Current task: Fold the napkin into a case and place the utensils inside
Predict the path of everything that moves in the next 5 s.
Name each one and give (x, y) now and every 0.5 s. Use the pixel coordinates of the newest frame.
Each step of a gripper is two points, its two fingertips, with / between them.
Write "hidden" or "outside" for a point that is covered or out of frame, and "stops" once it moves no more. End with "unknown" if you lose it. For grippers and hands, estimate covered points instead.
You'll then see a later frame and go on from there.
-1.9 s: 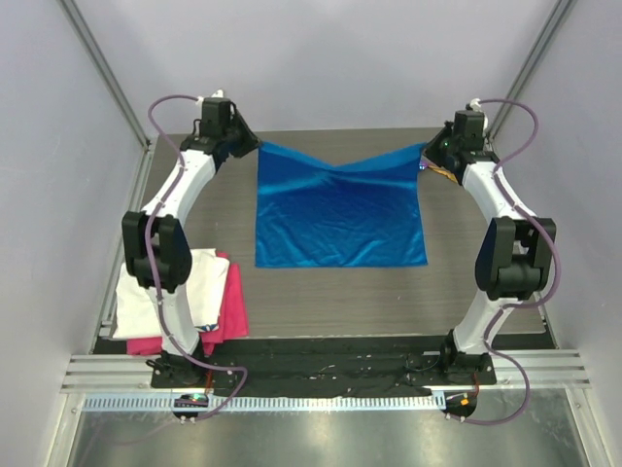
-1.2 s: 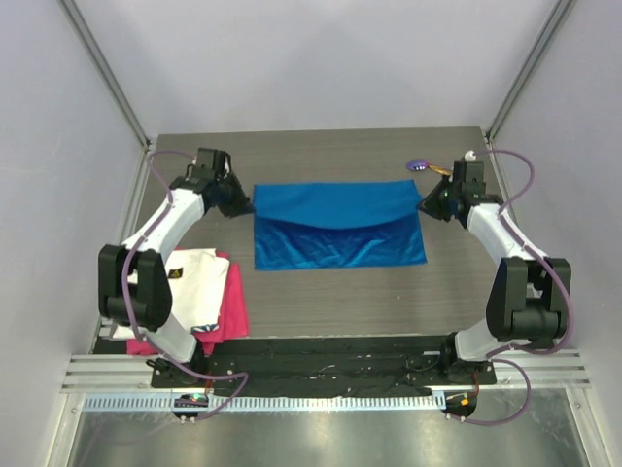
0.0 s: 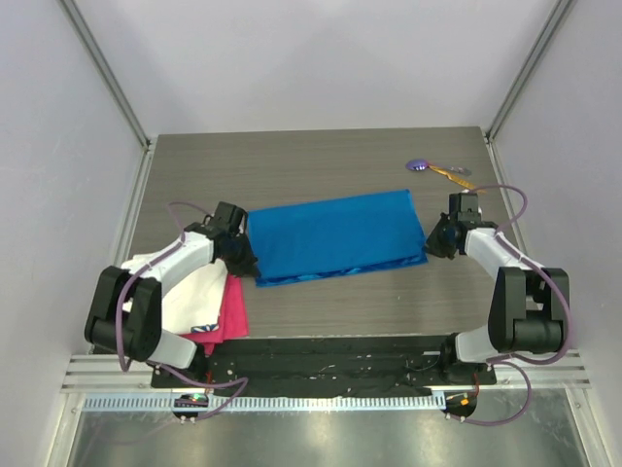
robot's left gripper: (258, 274)/(258, 274) (260, 273)/(260, 272) (264, 266)/(264, 266) (259, 251)/(259, 251) (258, 269)/(258, 269) (258, 269)/(258, 269) (249, 255)/(262, 250) (282, 222)/(284, 221) (304, 236)/(310, 233) (320, 242)/(329, 240) (307, 224)/(316, 221)
robot's right gripper: (426, 249)/(427, 250) (425, 254)/(425, 254) (428, 257)/(429, 257) (433, 258)/(434, 259) (431, 268)/(432, 269) (430, 264)/(431, 265) (427, 248)/(445, 262) (418, 224)/(439, 235) (412, 239)/(430, 248) (418, 234)/(438, 240) (409, 242)/(428, 246)

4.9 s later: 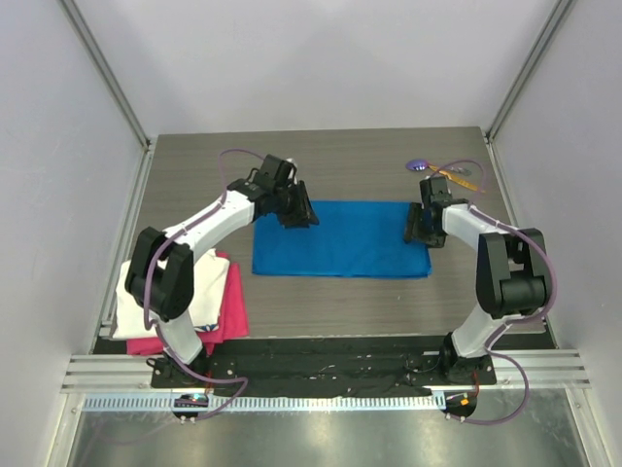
blue napkin: (340, 239) (339, 237) (339, 237) (333, 237) (323, 238) (317, 239) stops
robot's left gripper: (310, 225)/(318, 222) (297, 226)/(305, 222) (291, 232)/(296, 230) (290, 249)/(293, 247) (293, 250)/(296, 248) (280, 250)/(283, 249) (281, 251)/(284, 249) (281, 252)/(283, 250) (273, 252)/(281, 248) (289, 251)/(302, 246) (287, 258)/(298, 254)
robot's right gripper: (409, 242)/(427, 246) (411, 240)/(420, 241) (420, 239)/(420, 239) (396, 222)/(396, 222) (332, 227)/(332, 227) (320, 219)/(320, 219) (305, 227)/(305, 227) (297, 231)/(297, 231) (290, 229)/(309, 230) (322, 211)/(343, 214) (322, 228)/(335, 228)

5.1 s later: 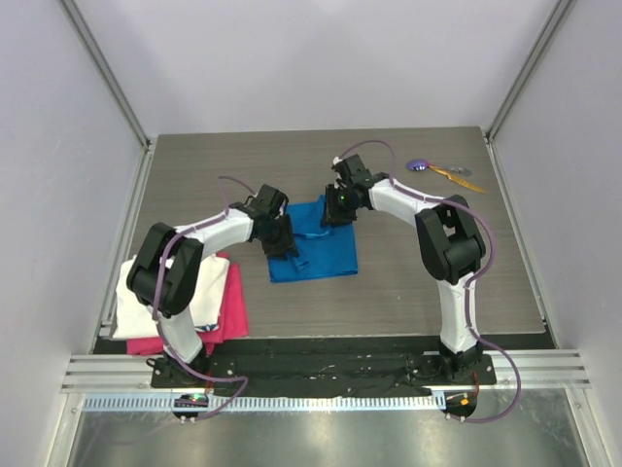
blue napkin: (312, 240) (311, 241) (311, 240) (313, 240) (314, 243) (313, 257) (310, 255) (310, 254) (317, 248) stops
robot's left gripper: (287, 258)/(297, 254) (273, 246)/(289, 239) (274, 255)/(290, 249) (271, 258)/(281, 255) (288, 272)/(293, 270) (300, 259)/(317, 254) (262, 241)/(281, 237) (258, 264)/(273, 261) (268, 276)/(276, 272) (265, 260)/(278, 255) (269, 268)/(274, 266)
robot's right gripper: (321, 226)/(328, 226) (283, 208)/(290, 213) (282, 202)/(298, 210) (321, 242)/(325, 243) (345, 253)/(347, 253) (348, 225)/(360, 225) (332, 255)/(338, 255) (336, 257)/(340, 258) (342, 241)/(346, 241) (347, 253)/(362, 258) (352, 266)/(361, 270)

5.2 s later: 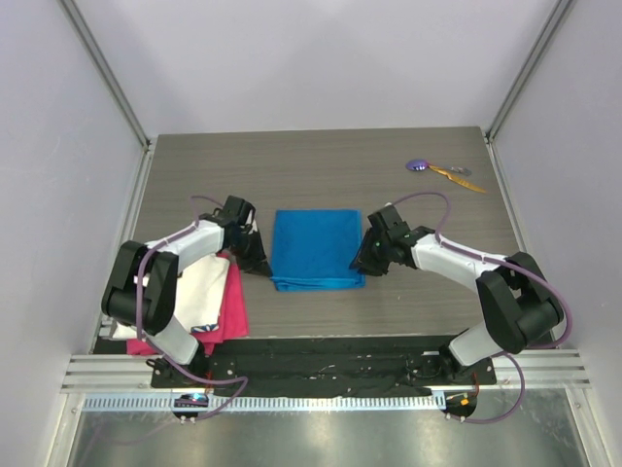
robot's right gripper: (351, 267)/(359, 271) (353, 274)/(361, 278) (353, 278)/(360, 281) (352, 279)/(360, 283) (354, 280)/(356, 282) (360, 270)/(360, 270) (352, 273)/(360, 277) (352, 280)/(360, 283) (352, 282)/(359, 285) (354, 283)/(356, 284) (355, 257)/(356, 257)

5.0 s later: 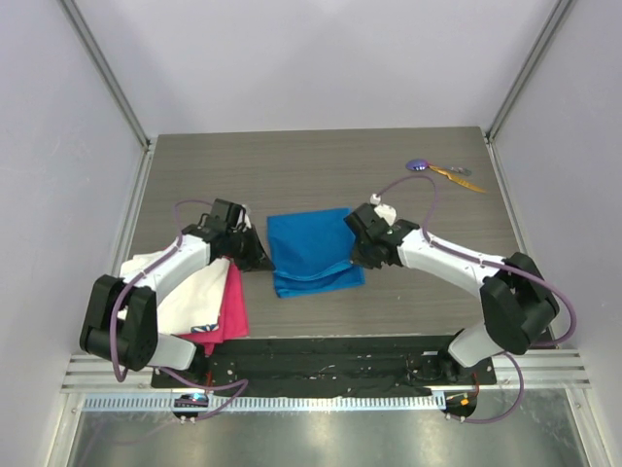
robot's left gripper: (273, 267)/(273, 267) (281, 275)/(281, 275) (282, 283)/(282, 283) (282, 291)/(282, 291) (276, 295)/(284, 290) (279, 286)/(279, 286) (275, 276)/(275, 276) (271, 270)/(271, 270) (266, 257)/(266, 257) (265, 250)/(265, 250) (263, 246)/(263, 246)
robot's right gripper: (356, 262)/(357, 262) (366, 251)/(367, 251) (368, 261)/(369, 262) (368, 269)/(369, 269) (365, 270)/(376, 272) (328, 262)/(344, 263) (282, 282)/(293, 280) (281, 292)/(288, 289) (288, 291)/(289, 291) stops

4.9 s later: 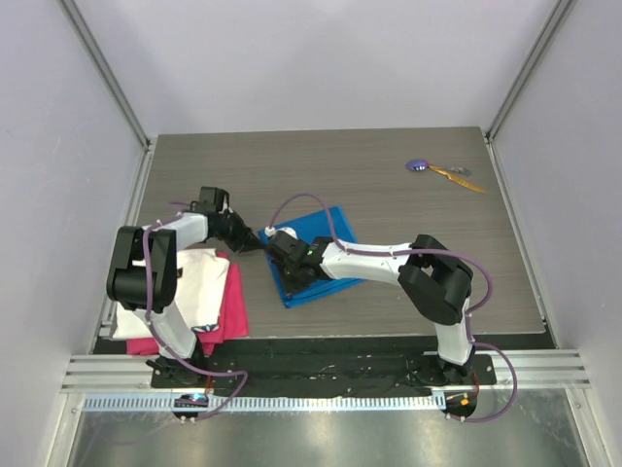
blue napkin: (312, 257) (312, 257) (312, 257) (314, 262) (316, 263) (317, 264) (313, 270) (307, 276) (307, 276) (308, 275) (312, 269)
robot's left gripper: (264, 245)/(264, 245) (260, 247)/(260, 247) (262, 249)/(262, 248) (263, 247)/(263, 247) (262, 250)/(267, 246) (287, 297)/(289, 297) (286, 313)/(287, 313) (269, 311)/(284, 305) (262, 314)/(279, 305) (273, 315)/(276, 313) (281, 308)/(282, 308)
robot's right gripper: (288, 292)/(288, 292) (288, 291)/(288, 291) (287, 291)/(287, 291) (287, 300)/(287, 300) (286, 290)/(302, 286) (353, 268)/(357, 269) (361, 285)/(364, 285) (360, 279)/(368, 280) (355, 276)/(365, 277) (356, 285)/(368, 287) (360, 287)/(369, 290)

